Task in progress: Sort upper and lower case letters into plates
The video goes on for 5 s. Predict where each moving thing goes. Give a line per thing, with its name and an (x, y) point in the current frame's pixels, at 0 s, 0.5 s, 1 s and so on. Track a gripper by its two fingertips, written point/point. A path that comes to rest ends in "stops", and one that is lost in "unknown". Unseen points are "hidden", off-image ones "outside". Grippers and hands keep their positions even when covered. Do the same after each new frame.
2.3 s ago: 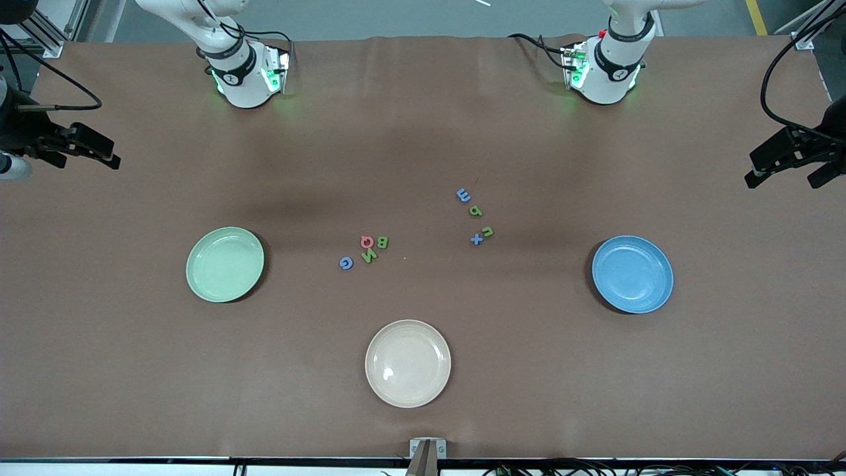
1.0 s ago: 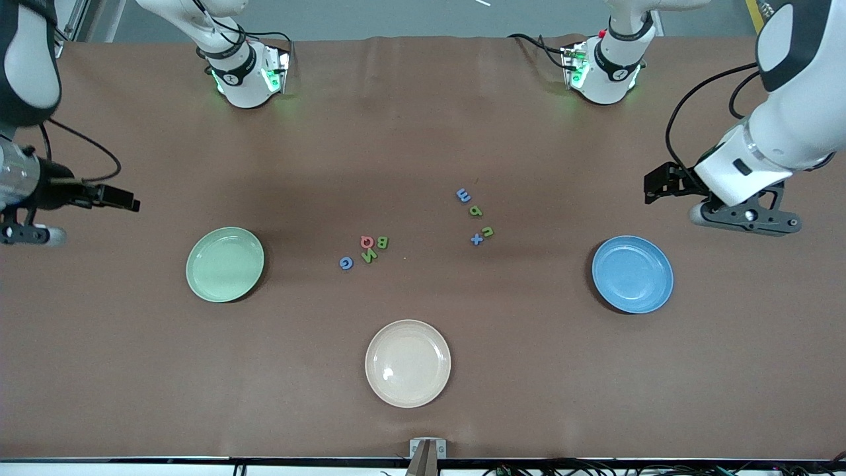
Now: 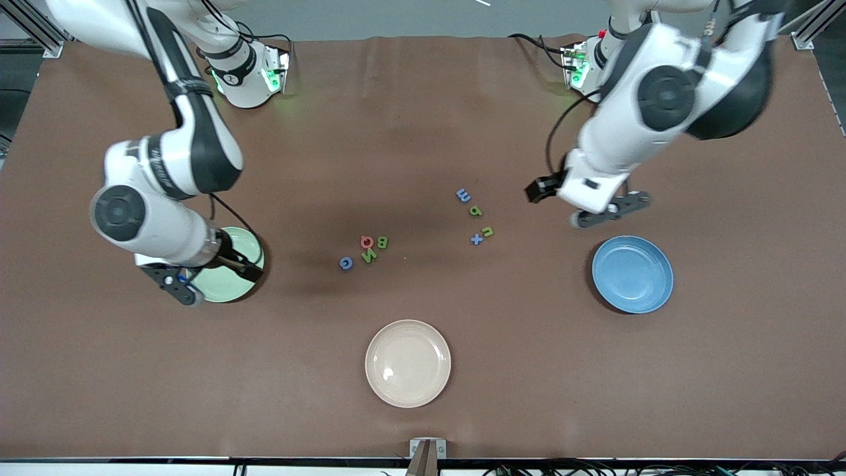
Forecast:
robot's left gripper: (532, 200)/(572, 186) (474, 219)/(502, 196) (455, 224)/(478, 202) (451, 215)/(474, 195) (455, 213)/(476, 195) (450, 209)/(471, 193) (450, 208)/(468, 193) (450, 205)/(467, 192) (453, 202)/(468, 190) (455, 200)/(464, 194) (450, 204)/(458, 197)
robot's right gripper: (229, 248)/(260, 272) (286, 256)/(311, 282) (311, 259)/(332, 285) (328, 260)/(345, 279) (338, 259)/(351, 274) (339, 257)/(351, 271) (344, 257)/(352, 266) (325, 262)/(333, 271) (236, 263)/(246, 269) (223, 253)/(233, 258) (229, 245)/(239, 250)

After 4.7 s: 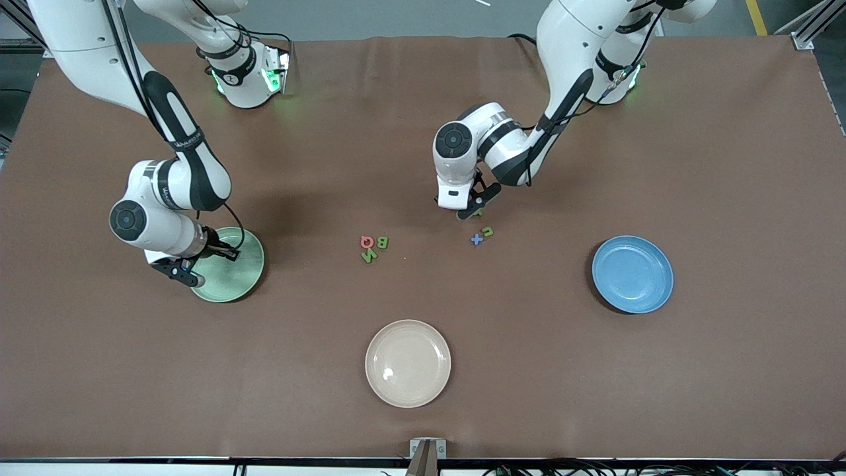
robot's left gripper: (454, 201)/(462, 195) (448, 205)/(457, 198) (470, 200)/(480, 196) (519, 206)/(531, 205) (581, 216)/(593, 218) (636, 240)/(648, 243) (623, 261)/(634, 265) (622, 262)/(633, 266) (598, 258)/(634, 264) (518, 239)/(553, 228) (476, 223)/(504, 204)
robot's right gripper: (227, 249)/(237, 254) (229, 243)/(241, 248) (215, 244)/(245, 258) (286, 241)/(313, 262) (336, 245)/(358, 268) (349, 256)/(365, 271) (359, 252)/(373, 267) (365, 250)/(377, 263) (365, 254)/(373, 262) (311, 263)/(321, 271) (222, 265)/(233, 270)

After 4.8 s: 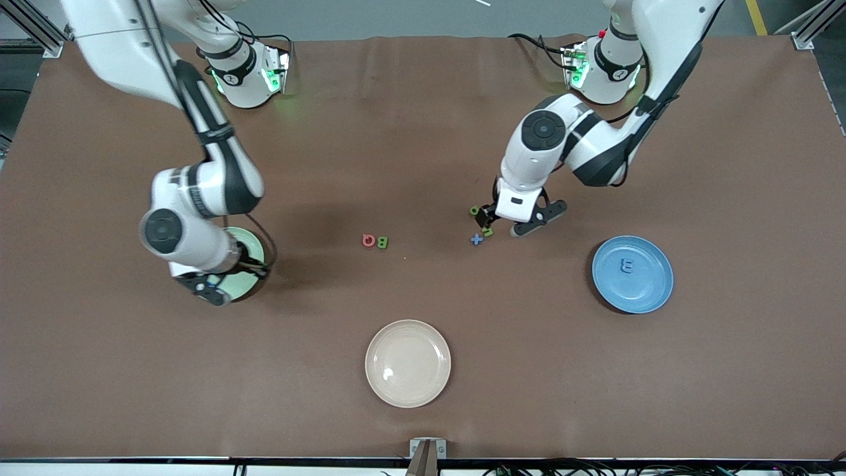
robot's left gripper: (488, 226)/(518, 210) (467, 218)/(494, 199) (467, 225)/(491, 206) (464, 225)/(487, 205) (463, 221)/(480, 208) (467, 219)/(474, 213) (467, 218)/(474, 213) (475, 224)/(482, 219) (481, 226)/(489, 220) (528, 226)/(538, 221) (586, 231)/(597, 228)
robot's right gripper: (256, 264)/(266, 270) (208, 264)/(219, 268) (202, 261)/(213, 265) (197, 258)/(221, 267) (236, 252)/(264, 268) (311, 239)/(335, 261) (339, 235)/(358, 259) (353, 228)/(370, 253) (357, 227)/(374, 251) (363, 229)/(377, 247) (360, 237)/(369, 248)

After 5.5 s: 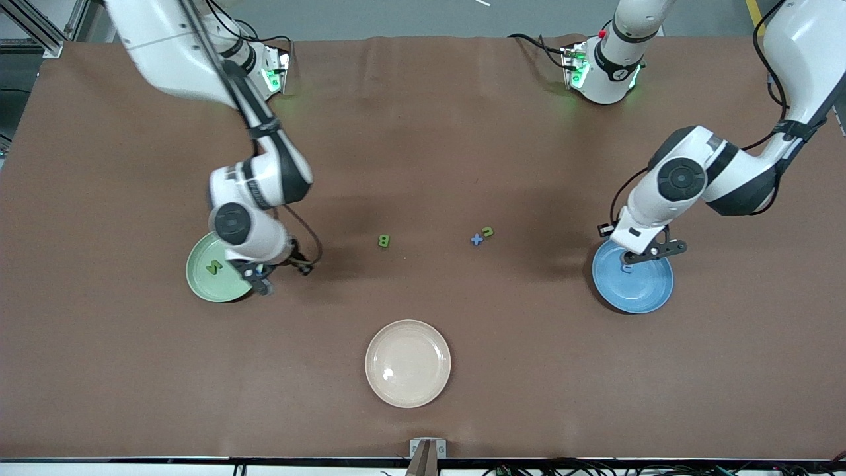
robot's left gripper: (614, 238)/(625, 235) (645, 257)/(655, 255) (644, 264)/(655, 263) (643, 266)/(657, 265) (614, 258)/(650, 253) (548, 241)/(583, 231) (491, 229)/(524, 217) (481, 228)/(513, 216) stops
robot's right gripper: (293, 254)/(304, 264) (231, 269)/(244, 277) (236, 262)/(249, 270) (236, 257)/(249, 264) (229, 253)/(256, 269) (270, 250)/(296, 270) (300, 246)/(324, 269) (330, 237)/(353, 260) (367, 227)/(398, 238) (363, 231)/(395, 239) (364, 238)/(395, 246)

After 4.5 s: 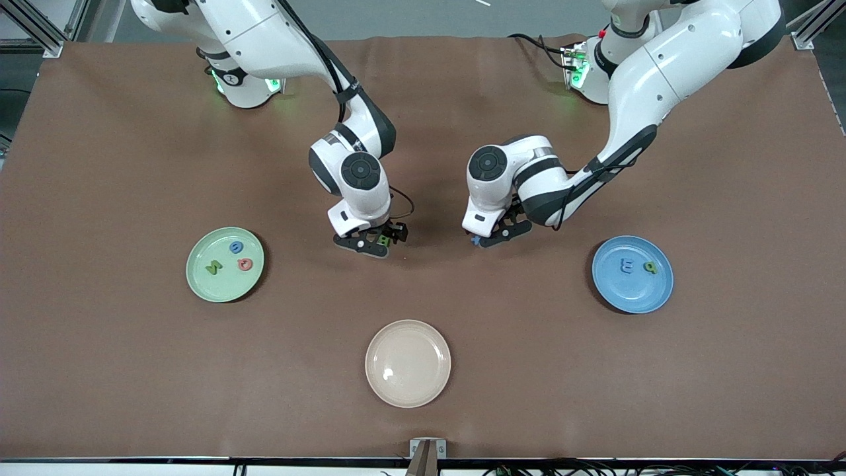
green letter B: (383, 241) (383, 241) (383, 241) (383, 241) hidden hidden hidden hidden (217, 276) stops
robot's left gripper: (478, 232)/(509, 220) (480, 232)/(511, 220) (482, 232)/(505, 223) (481, 235)/(502, 227) (481, 237)/(498, 230) (482, 236)/(496, 231) (484, 235)/(492, 232) (485, 238)/(494, 235) (531, 240)/(541, 236) (589, 240)/(599, 238) (615, 246)/(625, 245)
robot's right gripper: (363, 231)/(395, 239) (364, 238)/(395, 246) (370, 239)/(396, 245) (371, 237)/(395, 243) (378, 239)/(390, 242) (368, 241)/(377, 244) (299, 258)/(310, 260) (211, 277)/(222, 278) (209, 282)/(219, 282) (216, 279)/(226, 279) (214, 279)/(229, 279)

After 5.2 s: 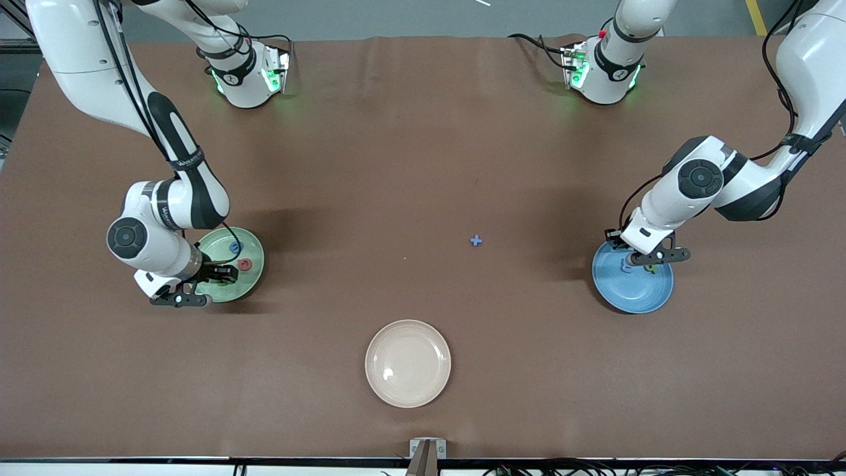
robot's left gripper: (616, 247)/(626, 246) (617, 252)/(627, 251) (610, 253)/(620, 253) (603, 254)/(630, 253) (567, 246)/(602, 241) (494, 240)/(529, 229) (459, 244)/(490, 231) (464, 247)/(490, 236) stops
robot's right gripper: (208, 279)/(233, 279) (202, 279)/(236, 279) (202, 279)/(236, 279) (203, 279)/(236, 279) (203, 279)/(236, 279) (202, 280)/(236, 280) (172, 270)/(211, 270) (106, 257)/(149, 261) (88, 261)/(134, 265) (85, 246)/(132, 250) (74, 211)/(122, 215)

